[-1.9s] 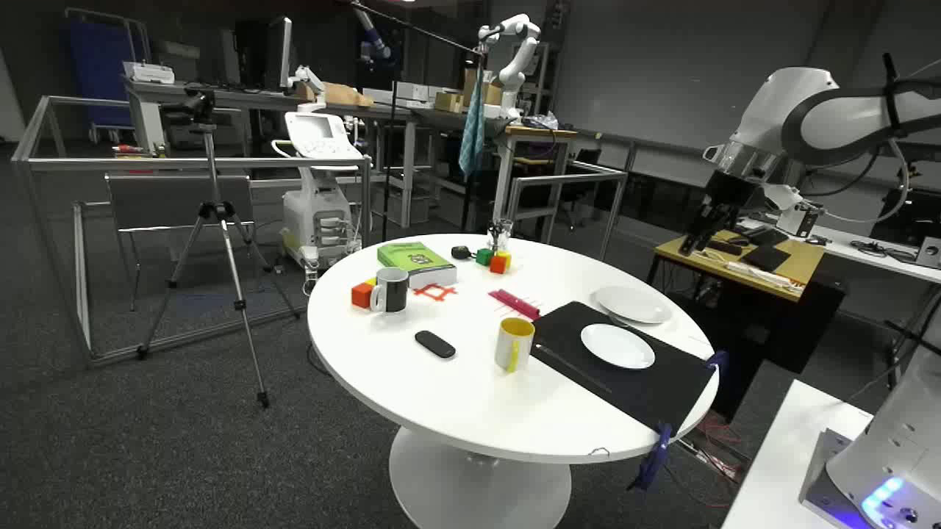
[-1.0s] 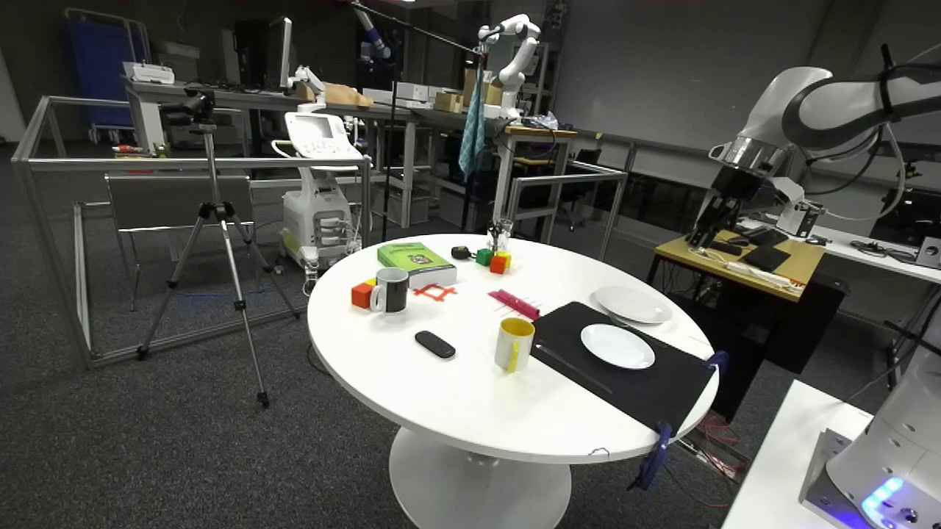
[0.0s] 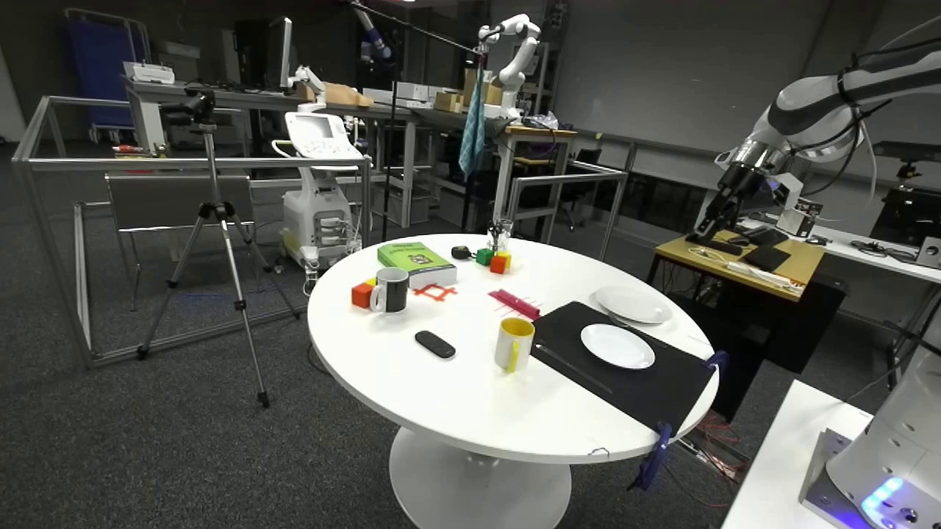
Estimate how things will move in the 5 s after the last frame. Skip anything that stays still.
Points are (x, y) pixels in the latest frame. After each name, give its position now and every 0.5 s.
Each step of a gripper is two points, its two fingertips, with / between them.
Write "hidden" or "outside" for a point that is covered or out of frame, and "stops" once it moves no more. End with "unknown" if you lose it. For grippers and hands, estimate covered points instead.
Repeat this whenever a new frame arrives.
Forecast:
gripper: (703, 242)/(699, 236) (703, 242)/(699, 235) (703, 242)/(699, 235) (703, 242)/(699, 235) (703, 241)/(698, 235) (701, 243)/(695, 237) (687, 254)/(682, 249) (672, 270)/(668, 266) (660, 288)/(659, 284) (648, 303)/(650, 300) (639, 314)/(641, 312)

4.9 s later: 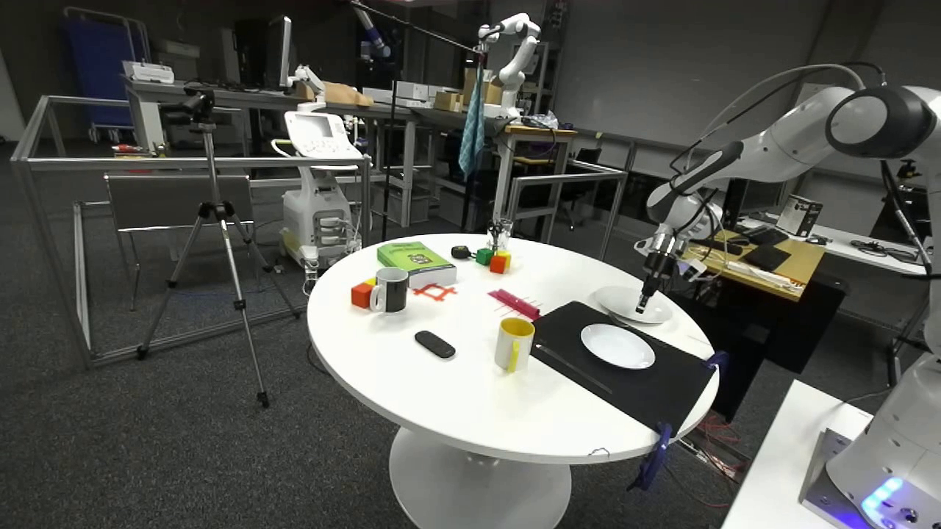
gripper: (640, 313)/(642, 310) (636, 320)/(639, 317) (637, 320)/(640, 317) (638, 324)/(639, 321) (628, 329)/(630, 326) (620, 333)/(623, 329) (617, 335)/(621, 329) (617, 338)/(619, 335) (621, 339)/(621, 338) (620, 339)/(620, 339) (610, 336)/(611, 336)

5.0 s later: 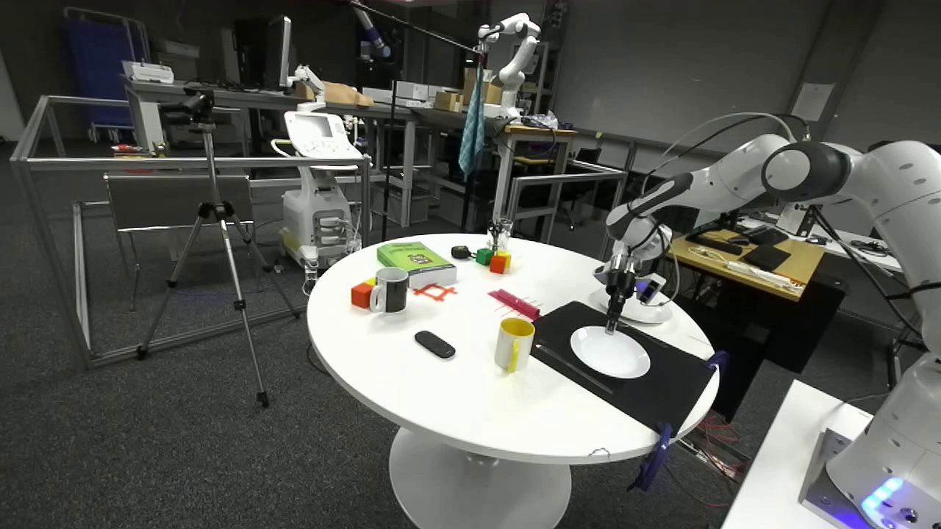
white plate: (610, 353) (587, 353) (578, 361) (574, 361) (568, 359) (552, 349) (537, 339) (532, 337) (536, 348) (541, 359) (550, 367)
white and yellow mug: (515, 344) (515, 344) (515, 344) (514, 344) (509, 342) (495, 336) (481, 331) (473, 329) stops
gripper: (610, 336)/(611, 336) (591, 334)/(591, 334) (581, 340)/(581, 339) (579, 340)/(579, 340) (574, 338)/(574, 338) (564, 333)/(564, 332) (555, 327)/(555, 326) (549, 322)/(549, 322) (549, 326)/(549, 325) (559, 342)/(559, 342) (566, 348)/(566, 348)

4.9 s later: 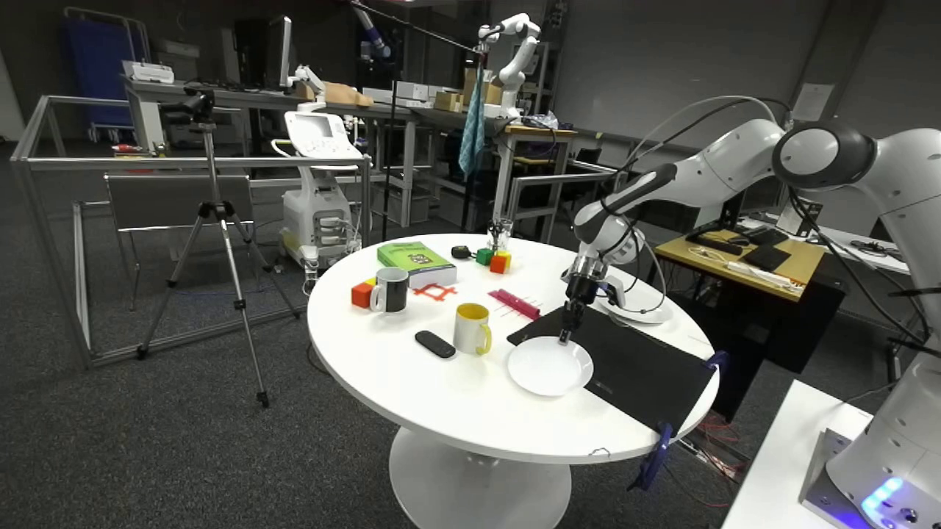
white plate: (550, 366) (551, 369) (553, 371) (548, 372) (543, 373) (538, 376) (536, 382) stops
gripper: (564, 346)/(563, 346) (566, 350)/(566, 349) (563, 350)/(563, 350) (558, 350)/(558, 349) (553, 351)/(553, 351) (548, 354)/(548, 354) (545, 363)/(545, 362) (545, 364)/(545, 363) (546, 364)/(546, 357) (546, 359)/(545, 349) (546, 350)/(545, 342)

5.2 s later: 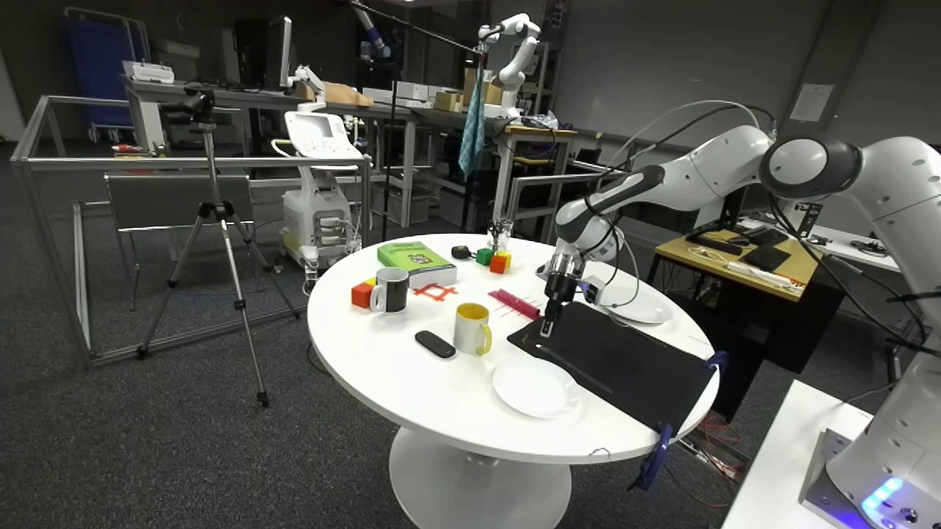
gripper: (547, 345)/(545, 338) (555, 331)/(551, 329) (577, 317)/(569, 320) (606, 300)/(594, 304) (635, 284)/(620, 287) (659, 276)/(640, 271) (684, 277)/(664, 266) (702, 283)/(684, 268) (706, 296)/(689, 279) (704, 304)/(688, 286) (699, 307)/(684, 289)

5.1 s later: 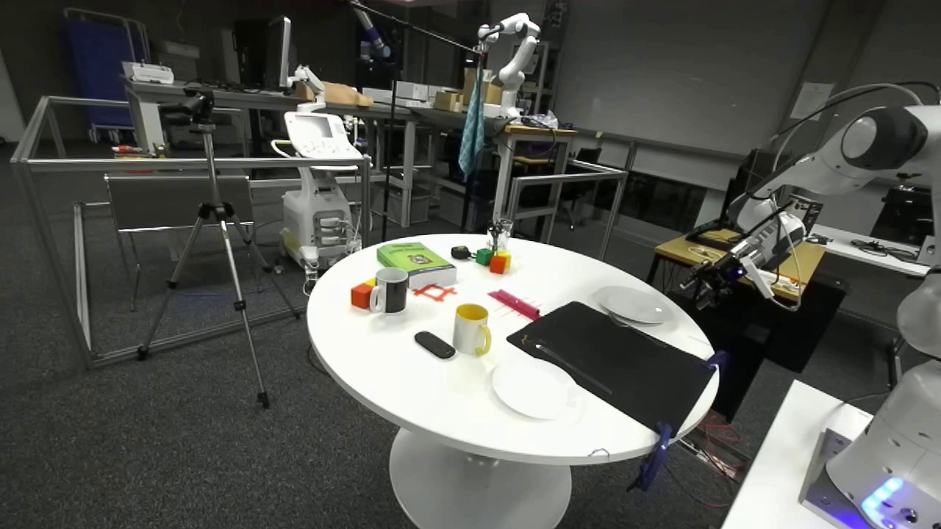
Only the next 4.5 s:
gripper: (698, 308)/(684, 290) (698, 308)/(683, 290) (693, 307)/(679, 288) (687, 308)/(673, 289) (681, 309)/(666, 290) (681, 313)/(664, 295) stops

